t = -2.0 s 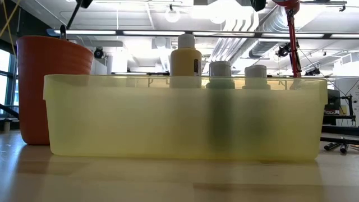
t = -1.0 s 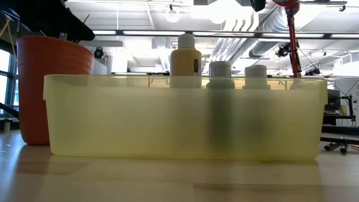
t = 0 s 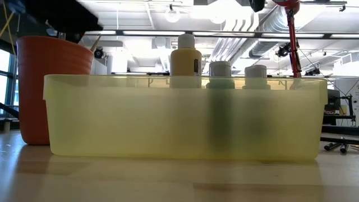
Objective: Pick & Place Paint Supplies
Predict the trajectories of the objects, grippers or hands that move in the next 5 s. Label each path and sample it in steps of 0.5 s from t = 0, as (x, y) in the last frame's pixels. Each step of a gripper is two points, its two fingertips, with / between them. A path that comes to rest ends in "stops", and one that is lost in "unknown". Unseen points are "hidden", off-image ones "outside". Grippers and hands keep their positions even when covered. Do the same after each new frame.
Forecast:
robot's left gripper: (104, 26)/(99, 17) outside outside outside outside outside outside outside outside stops
robot's right gripper: outside outside outside outside outside (268, 47)/(276, 52) (306, 62)/(311, 64) (321, 71)/(327, 72) (328, 91)/(331, 91) (346, 124)/(346, 124) (334, 123)/(335, 123)

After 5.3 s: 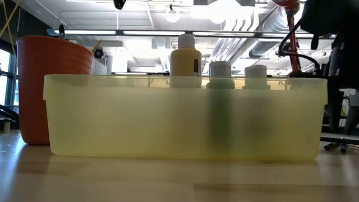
thick black paintbrush: (341, 141) (341, 141) (341, 142) (341, 143) (340, 142) (339, 141) (339, 141) (338, 141) (336, 137) (314, 107) (278, 61)
black paintbrush with silver ferrule: (335, 146) (339, 145) (342, 145) (346, 144) stops
robot's right gripper: (331, 132)/(341, 134) (325, 143)/(341, 146) (320, 140)/(322, 140) (318, 139)/(322, 139) (310, 136)/(323, 138) (304, 134)/(311, 135) (307, 137)/(315, 138) (313, 141)/(314, 141) (310, 139)/(310, 139) (289, 117)/(290, 117) (252, 62)/(252, 62)

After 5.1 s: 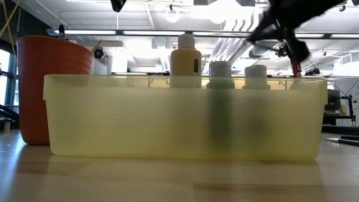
thick black paintbrush: (268, 48) (236, 2) hidden hidden hidden hidden hidden hidden hidden hidden hidden
robot's right gripper: (243, 43)/(243, 43) outside outside outside outside outside outside outside outside outside outside

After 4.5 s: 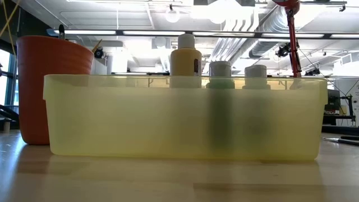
thick black paintbrush: hidden hidden hidden (74, 8) (72, 14) (74, 29) (76, 52) (77, 69) (78, 73) stops
robot's left gripper: outside outside outside outside outside (95, 21)/(94, 20) (95, 28)/(94, 27) (99, 31)/(90, 23) outside outside outside
robot's right gripper: outside outside outside outside outside outside outside outside outside outside (278, 45)/(284, 52)

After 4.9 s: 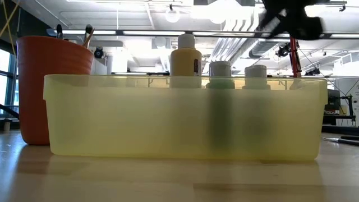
black paintbrush with silver ferrule: (347, 142) (347, 142) (347, 142) (347, 142) (347, 142) (346, 142) (344, 142) (337, 127) (314, 93) (258, 34) (231, 4)
robot's right gripper: (259, 32)/(264, 41) (299, 59)/(308, 64) (319, 100)/(334, 101) (319, 120)/(335, 120) (314, 135)/(328, 134) (318, 146)/(327, 146) (320, 146)/(321, 146) (314, 130)/(314, 130) (284, 89)/(285, 90) (239, 25)/(239, 25) outside

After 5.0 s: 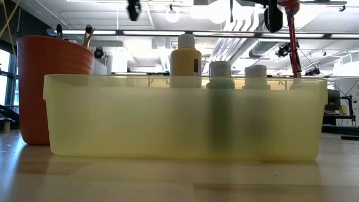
black paintbrush with silver ferrule: (231, 4) (232, 6) (232, 9) (232, 10) (233, 11) (233, 12) (234, 12) (229, 10) (204, 3) hidden hidden
robot's left gripper: outside outside (223, 7)/outside (236, 5)/outside outside outside outside outside outside outside outside
robot's right gripper: outside outside outside outside outside outside outside outside outside outside outside/(248, 7)

